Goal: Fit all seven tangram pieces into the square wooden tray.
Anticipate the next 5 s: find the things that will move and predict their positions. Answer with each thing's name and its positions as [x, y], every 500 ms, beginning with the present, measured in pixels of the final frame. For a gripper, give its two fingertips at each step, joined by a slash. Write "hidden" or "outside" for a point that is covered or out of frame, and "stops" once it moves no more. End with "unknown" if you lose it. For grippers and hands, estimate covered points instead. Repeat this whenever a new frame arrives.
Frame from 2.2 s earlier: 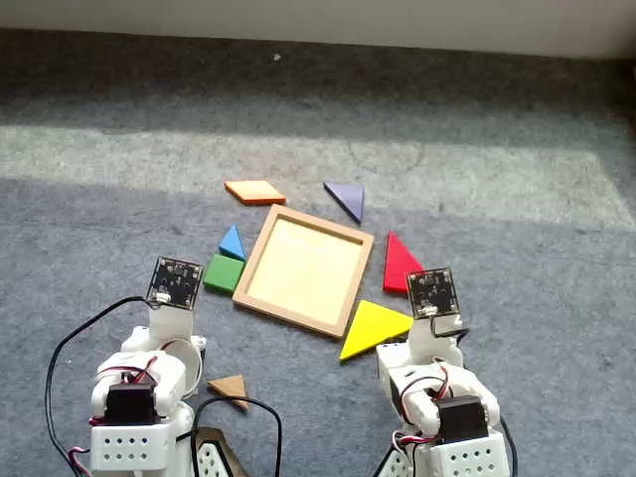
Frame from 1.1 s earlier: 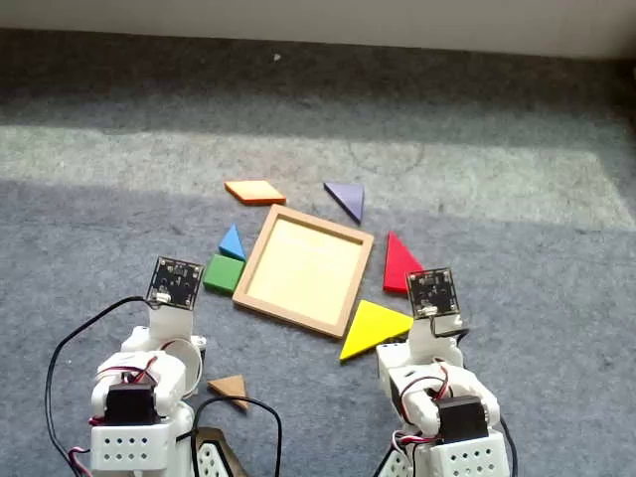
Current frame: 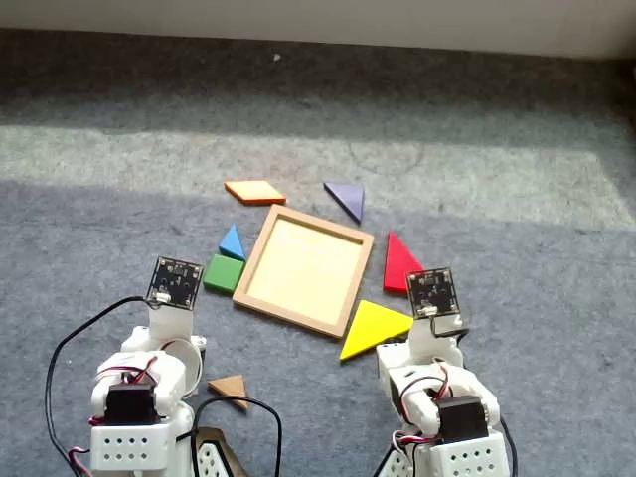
red large triangle: [407, 270] [407, 270] [407, 270] [407, 270] [407, 270] hidden [407, 270] [407, 269] [406, 265] [404, 256] [391, 253]
left gripper: [173, 343]/[185, 345] [176, 343]/[188, 345] [170, 337]/[182, 339] [149, 326]/[162, 327] [142, 324]/[155, 325] stops
right gripper: [396, 343]/[409, 341] [396, 343]/[409, 341] [434, 329]/[448, 332] [432, 308]/[447, 308] [403, 300]/[425, 291] [378, 292]/[410, 275] [378, 282]/[413, 265] [381, 280]/[413, 265] [383, 274]/[413, 261] [381, 265]/[411, 251] [369, 259]/[399, 248]

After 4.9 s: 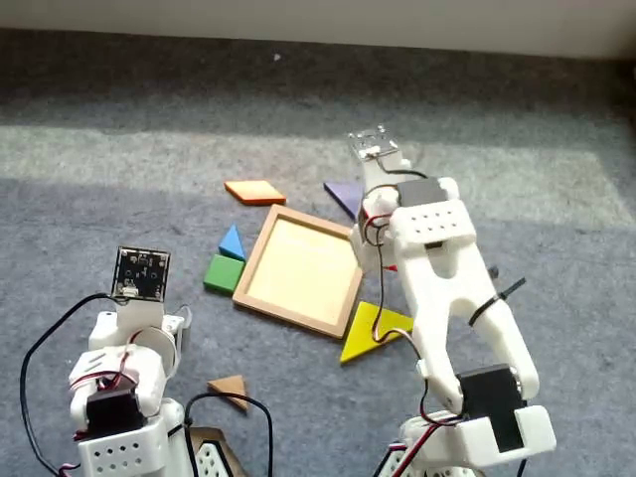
red large triangle: [402, 248] [344, 270] [317, 293] [317, 293] [319, 293] [322, 292] [324, 292] [326, 289] [332, 282] [336, 276] [336, 276]
left gripper: [143, 325]/[156, 326] [143, 325]/[156, 326] [143, 325]/[156, 326] [143, 325]/[156, 326] [143, 325]/[156, 326] [143, 325]/[156, 326] [143, 325]/[156, 326] [143, 325]/[156, 326] [143, 325]/[156, 326] [146, 325]/[159, 326] [161, 322]/[174, 326]
right gripper: [380, 257]/[409, 243] [325, 263]/[355, 264] [302, 275]/[331, 284] [290, 271]/[320, 271] [291, 272]/[317, 264] [311, 265]/[331, 258] [315, 265]/[334, 259] [297, 287]/[317, 278] [304, 279]/[324, 270] [325, 273]/[343, 266] [397, 276]/[414, 275]

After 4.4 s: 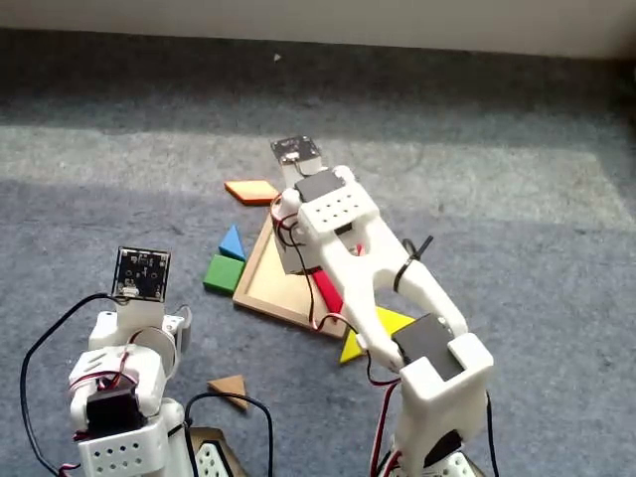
left gripper: [143, 325]/[156, 326] [158, 323]/[171, 326] [174, 321]/[187, 327] [237, 302]/[250, 316] [327, 328]/[366, 387] [351, 320]/[387, 378] [366, 314]/[396, 366] [363, 315]/[388, 367] [366, 317]/[388, 355] [368, 319]/[387, 356] [365, 318]/[386, 360]
right gripper: [310, 272]/[329, 264] [383, 275]/[400, 273] [455, 278]/[471, 282] [504, 278]/[518, 288] [518, 282]/[530, 295] stops

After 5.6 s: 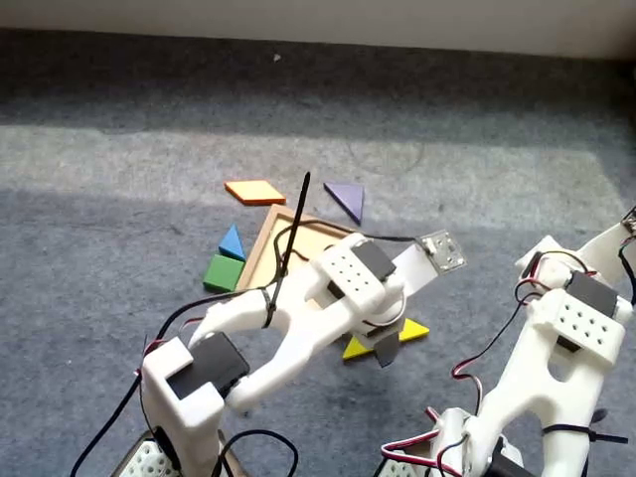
yellow large triangle: [381, 331] [381, 330] [382, 329] [384, 323] [384, 323] [384, 323] [384, 323] [387, 325] [397, 332] stops
left gripper: [362, 316]/[385, 366] [367, 314]/[392, 356] [373, 315]/[393, 345] [357, 301]/[371, 324] [227, 279]/[241, 288] [159, 294]/[174, 297] [138, 312]/[152, 313] stops
right gripper: [522, 283]/[534, 296] [522, 283]/[534, 296] [522, 283]/[534, 296] [522, 283]/[534, 296] [483, 287]/[499, 292] [417, 310]/[435, 306] [366, 334]/[384, 324] [382, 326]/[401, 317] [413, 312]/[435, 302] [397, 338]/[418, 310] [381, 364]/[402, 317]

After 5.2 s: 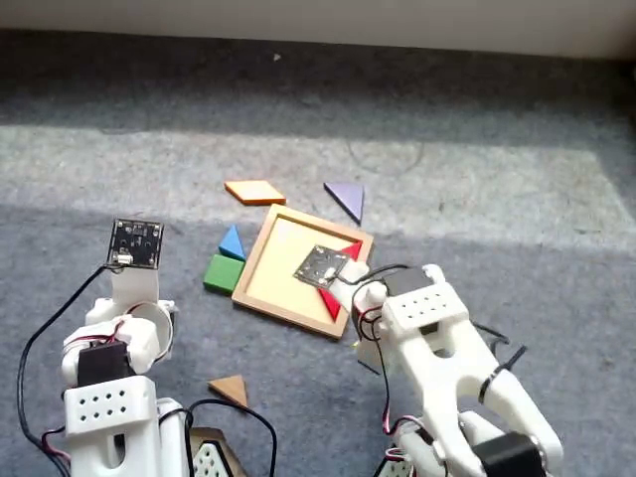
yellow large triangle: [397, 332] [396, 321] [396, 315] [389, 300] [340, 276] [303, 267] [296, 283] [303, 297] [303, 300] [308, 305] [331, 313]
right gripper: [376, 373]/[396, 320] [381, 351]/[401, 308] [385, 336]/[403, 301] [378, 325]/[397, 288] [328, 303]/[349, 265] [289, 290]/[311, 254] [281, 303]/[305, 269] [293, 323]/[310, 281] [295, 310]/[314, 278] [296, 301]/[317, 277] [307, 304]/[325, 283]

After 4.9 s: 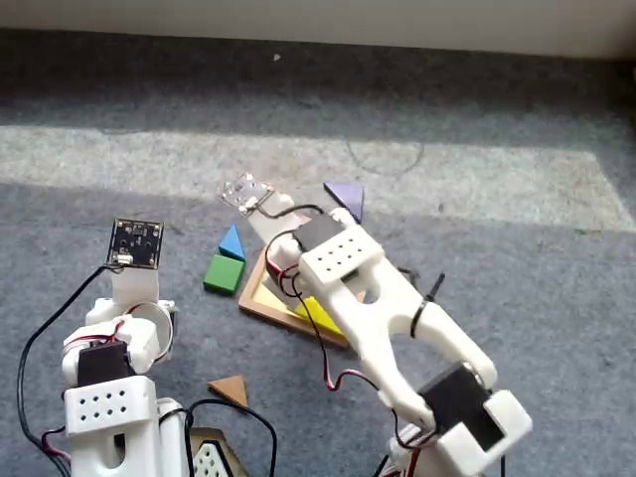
yellow large triangle: [330, 312] [333, 314] [330, 312] [316, 304] [302, 302] stops
left gripper: [140, 315]/[154, 316] [141, 317]/[155, 318] [141, 317]/[155, 318] [141, 317]/[155, 318] [144, 315]/[161, 316] [160, 302]/[190, 307] [175, 290]/[219, 298] [191, 274]/[239, 285] [205, 255]/[245, 264] [215, 240]/[249, 253] [219, 244]/[249, 257]
right gripper: [297, 307]/[317, 282] [322, 320]/[338, 303] [326, 342]/[342, 326] [306, 328]/[321, 313] [299, 332]/[314, 318] [352, 325]/[367, 316] [405, 317]/[420, 314] [438, 314]/[452, 314] stops

